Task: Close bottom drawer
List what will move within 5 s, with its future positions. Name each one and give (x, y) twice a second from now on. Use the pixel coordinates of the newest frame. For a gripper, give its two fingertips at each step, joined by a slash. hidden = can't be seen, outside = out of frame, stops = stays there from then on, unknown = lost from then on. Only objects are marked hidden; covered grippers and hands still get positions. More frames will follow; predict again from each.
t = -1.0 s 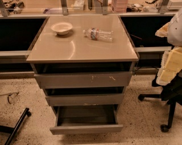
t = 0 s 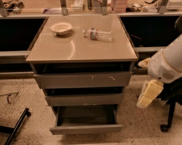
white gripper with yellow fingers: (138, 64)/(140, 106) (129, 75)/(131, 114) (120, 86)/(122, 122) (108, 101)/(110, 134) (104, 106)/(106, 138) (108, 111)/(107, 143) (108, 116)/(106, 144) (106, 119)/(103, 144) (106, 122)/(104, 144) (104, 125)/(104, 144) (102, 124)/(103, 144)

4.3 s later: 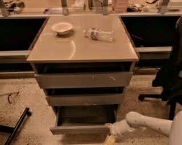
gray drawer: (86, 120) (86, 120) (86, 120) (86, 120) (86, 120) (86, 120) (86, 118) (86, 116) (86, 114) (86, 113) (85, 111)
white gripper with yellow fingers: (105, 125)/(104, 144) (103, 125)/(103, 144) (101, 124)/(102, 144) (100, 126)/(102, 144) (101, 130)/(105, 144) (101, 131)/(105, 144) (100, 128)/(104, 144) (100, 124)/(103, 144) (101, 123)/(102, 144) (96, 119)/(99, 140) (93, 114)/(95, 134)

